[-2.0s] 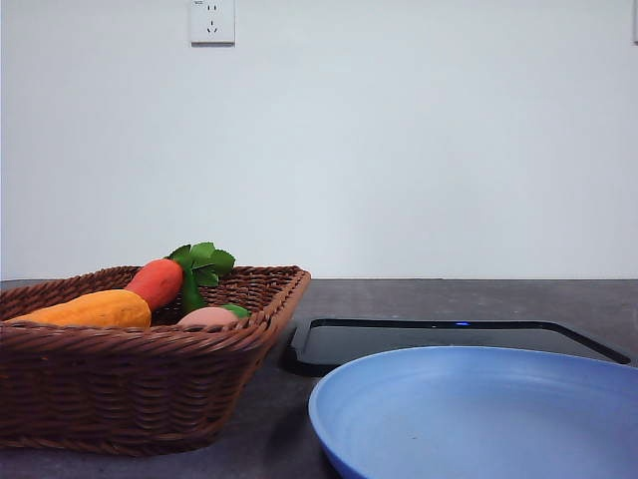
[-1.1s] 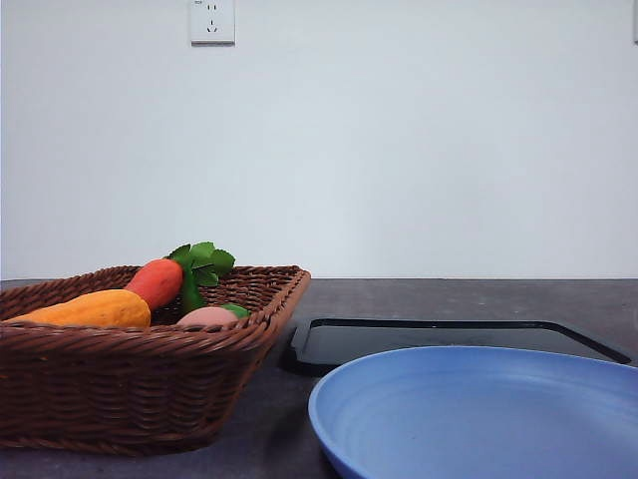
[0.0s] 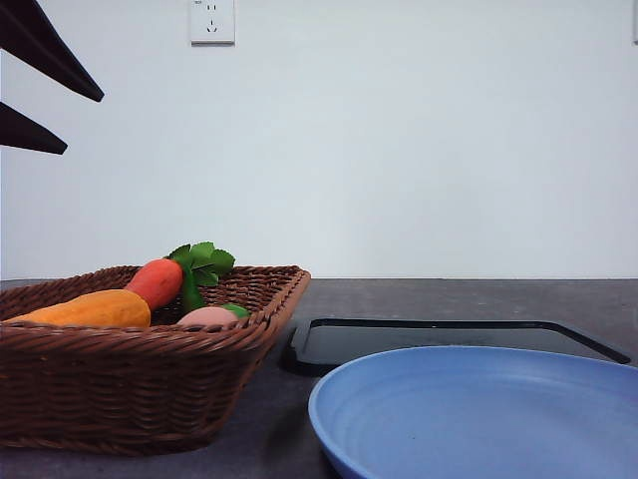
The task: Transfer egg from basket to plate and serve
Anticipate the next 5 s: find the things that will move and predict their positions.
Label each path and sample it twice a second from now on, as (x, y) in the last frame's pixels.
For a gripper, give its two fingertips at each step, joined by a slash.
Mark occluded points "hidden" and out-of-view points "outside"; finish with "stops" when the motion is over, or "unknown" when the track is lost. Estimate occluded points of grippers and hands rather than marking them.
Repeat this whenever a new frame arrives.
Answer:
brown egg: (208, 331) (208, 331) (208, 331) (208, 331) (208, 331) (208, 331) (204, 331) (196, 326) (212, 270) (326, 71) (387, 126)
blue plate: (506, 425) (506, 425) (506, 425) (506, 402) (526, 335) (553, 251) (564, 192) (565, 191) (552, 192) (490, 206) (427, 206)
robot's left gripper: (69, 131)/(95, 91) (64, 145)/(93, 103) (62, 148)/(90, 106) (58, 153)/(94, 101) (90, 174)/(135, 129) (172, 300)/(224, 273) (190, 362)/(240, 342) (200, 358)/(231, 347) (207, 297)/(237, 284) (364, 50)/(392, 14) (414, 143)/(449, 120)
robot's right gripper: outside outside outside outside outside outside outside outside outside (617, 199)/(617, 199) (550, 203)/(550, 203)

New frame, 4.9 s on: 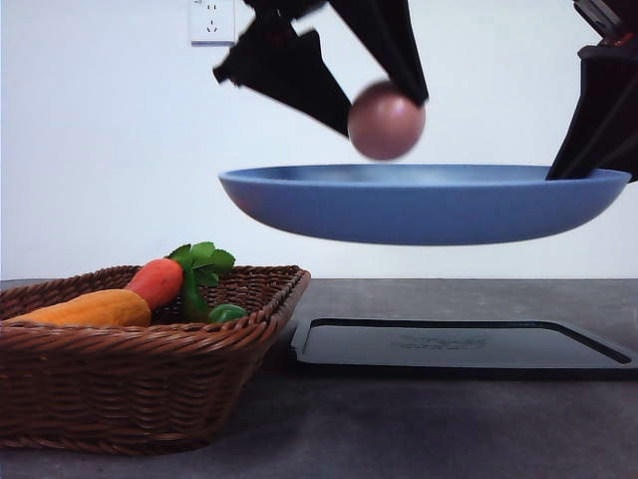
brown egg: (386, 121) (392, 159) (397, 198) (416, 240) (489, 306) (525, 315) (531, 315) stops
blue plate: (425, 204) (440, 221) (455, 239) (465, 263) (458, 319) (462, 328) stops
robot's left gripper: (408, 118)/(442, 94) (409, 190)/(462, 162) (398, 122)/(452, 82) outside outside outside outside (161, 68)/(161, 68) (102, 78)/(102, 78) (103, 76)/(103, 76) outside
robot's right gripper: (552, 204)/(552, 204) (552, 205)/(552, 205) (564, 223)/(564, 223) (581, 289)/(581, 289) (551, 332)/(551, 333) (555, 334)/(579, 351) (572, 261)/(581, 268) (584, 142)/(584, 142) (540, 124)/(540, 124) stops

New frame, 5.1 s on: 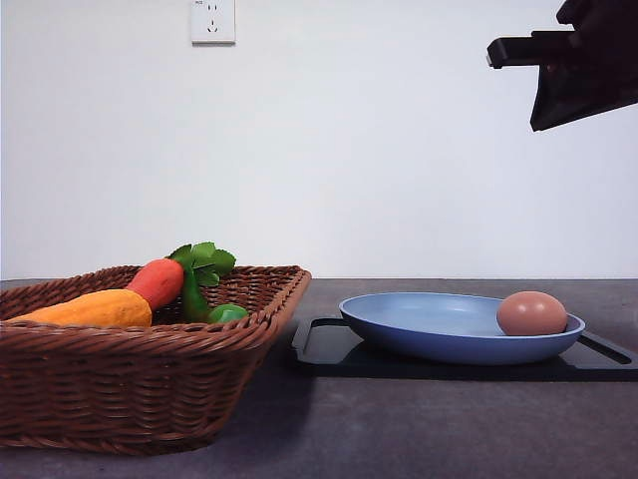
robot's right gripper: (540, 123)/(540, 123) (540, 123)/(540, 123) (540, 123)/(540, 123) (544, 123)/(544, 123) outside outside outside stops

